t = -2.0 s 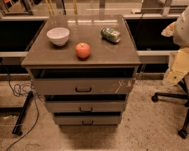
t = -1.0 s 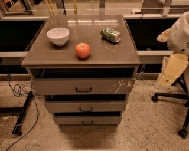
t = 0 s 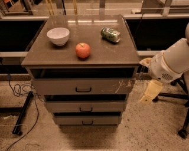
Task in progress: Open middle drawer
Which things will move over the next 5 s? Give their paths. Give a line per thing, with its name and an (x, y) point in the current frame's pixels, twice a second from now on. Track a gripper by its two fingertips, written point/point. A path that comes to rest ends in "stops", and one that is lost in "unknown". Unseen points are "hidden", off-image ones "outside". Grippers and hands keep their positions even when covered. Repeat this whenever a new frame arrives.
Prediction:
robot gripper: (140, 63)/(141, 103) (137, 65)/(139, 105) (130, 75)/(130, 113) (125, 84)/(123, 121) (123, 88)/(121, 125) (122, 86)/(120, 124) (118, 90)/(117, 127) (114, 96)/(114, 131) (111, 102)/(111, 135) (108, 101)/(109, 133) (104, 100)/(105, 131)

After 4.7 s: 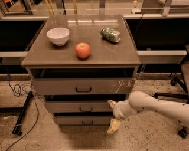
gray drawer with black handle: (86, 106) (86, 106) (86, 106) (86, 106) (86, 106) (86, 106) (85, 107) (85, 109) stops
robot gripper: (108, 101)/(108, 133) (102, 100)/(103, 130) (100, 98)/(101, 127) (100, 96)/(100, 124) (102, 97)/(101, 124) (101, 98)/(99, 118) (100, 102)/(99, 113) (99, 106)/(99, 112) (99, 107)/(99, 113) (99, 107)/(99, 113) (99, 105)/(98, 116)

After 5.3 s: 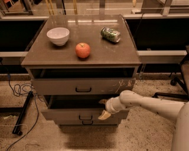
gray drawer with black handle: (85, 110) (85, 110) (85, 110) (84, 113) (84, 115) (84, 115) (84, 115) (84, 115) (84, 115) (84, 117) (84, 118)
robot gripper: (99, 102)/(98, 118) (101, 100)/(100, 122) (102, 107)/(101, 119) (103, 114)/(103, 121) (104, 117)/(104, 123) (104, 117)/(104, 123) (104, 117)/(104, 123) (105, 116)/(105, 127) (107, 115)/(106, 132) (108, 119)/(107, 132) (109, 124)/(108, 133)

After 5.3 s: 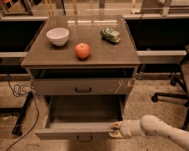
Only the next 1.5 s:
robot gripper: (110, 127)/(109, 133) (110, 127)/(109, 133) (111, 120)/(112, 140) (113, 114)/(114, 147)

